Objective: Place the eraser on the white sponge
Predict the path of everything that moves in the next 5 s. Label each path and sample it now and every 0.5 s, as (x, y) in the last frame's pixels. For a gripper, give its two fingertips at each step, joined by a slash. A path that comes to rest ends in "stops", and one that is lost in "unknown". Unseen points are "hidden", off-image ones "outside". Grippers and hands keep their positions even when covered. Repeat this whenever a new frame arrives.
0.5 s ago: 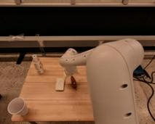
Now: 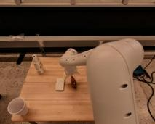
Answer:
robot's right gripper: (64, 79)/(78, 73) (65, 79)/(78, 74) (65, 79)/(78, 74) (65, 79)/(78, 74) (65, 78)/(80, 72) (74, 73)/(89, 67) (84, 71)/(100, 68) (92, 73)/(108, 71) (92, 77)/(107, 75) (94, 79)/(108, 78) (97, 80)/(103, 80)

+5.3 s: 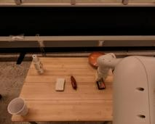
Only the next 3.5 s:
black eraser with orange label: (101, 83) (93, 81) (80, 80) (68, 79) (63, 80) (60, 81) stops
robot's right gripper: (100, 80)/(101, 80) (91, 77)/(92, 77) (75, 77)/(76, 76) (64, 77)/(65, 76) (59, 78)/(60, 77) (56, 82)/(59, 78) (52, 85)/(61, 75) (52, 85)/(63, 75)

